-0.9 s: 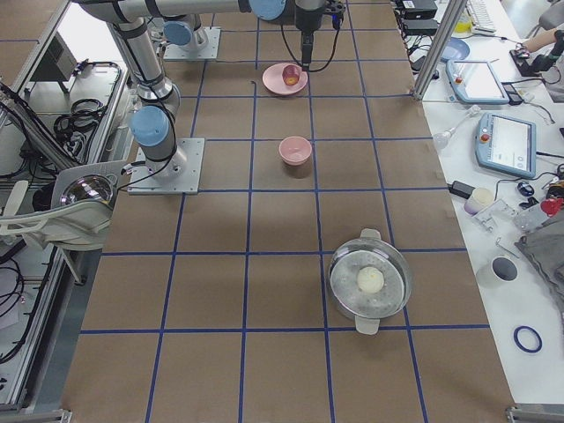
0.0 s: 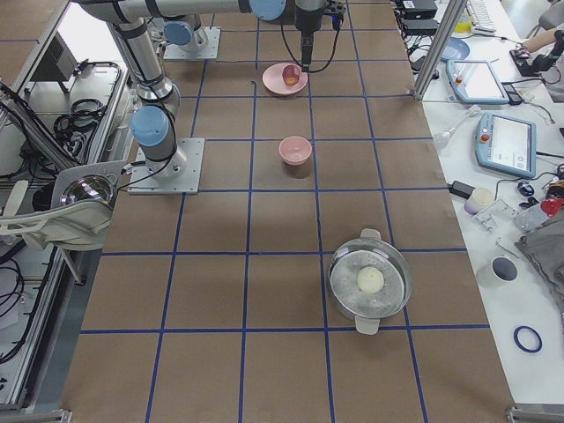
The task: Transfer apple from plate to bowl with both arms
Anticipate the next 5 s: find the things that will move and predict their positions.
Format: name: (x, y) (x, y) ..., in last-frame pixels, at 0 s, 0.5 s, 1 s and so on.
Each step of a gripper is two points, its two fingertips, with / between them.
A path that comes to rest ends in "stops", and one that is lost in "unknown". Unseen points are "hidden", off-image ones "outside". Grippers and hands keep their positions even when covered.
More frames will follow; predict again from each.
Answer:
small pink bowl: (295, 151) (295, 151) (295, 151) (295, 151) (295, 151) (295, 151) (295, 151) (295, 151) (295, 150) (296, 148) (298, 134)
robot's left gripper: outside outside outside outside outside outside/(307, 8) (299, 31)/(302, 44) (292, 55)/(293, 69) (294, 66)/(294, 80) (294, 69)/(292, 81) (296, 67)/(296, 77)
robot's right gripper: (306, 54)/(305, 71) (306, 54)/(305, 71) (306, 54)/(305, 71) (306, 54)/(305, 71) (307, 56)/(307, 73) (309, 92)/(309, 111) (305, 133)/(302, 154) (299, 151)/(296, 171) (298, 153)/(295, 173) (296, 162)/(296, 168) (297, 147)/(297, 147)

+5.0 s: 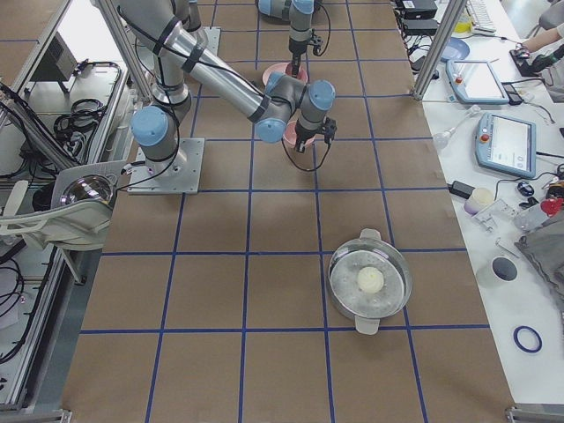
red-yellow apple: (292, 70) hidden hidden hidden hidden (289, 109) stops
small pink bowl: (298, 134) (293, 114) stops
robot's left gripper: (296, 67)/(296, 77) (303, 61)/(303, 70) (305, 60)/(308, 69) (300, 68)/(306, 76) (290, 87)/(297, 95) (287, 100)/(294, 108) (287, 97)/(295, 108) (287, 73)/(292, 83) (281, 24)/(282, 33) outside outside
robot's right gripper: (297, 147)/(297, 147) (291, 124)/(291, 124) (290, 114)/(290, 121) (304, 108)/(303, 126) (312, 110)/(310, 128) (314, 104)/(310, 122) (314, 105)/(310, 124) (316, 103)/(311, 121) (314, 87)/(310, 106) (310, 73)/(308, 91) (309, 70)/(308, 88)

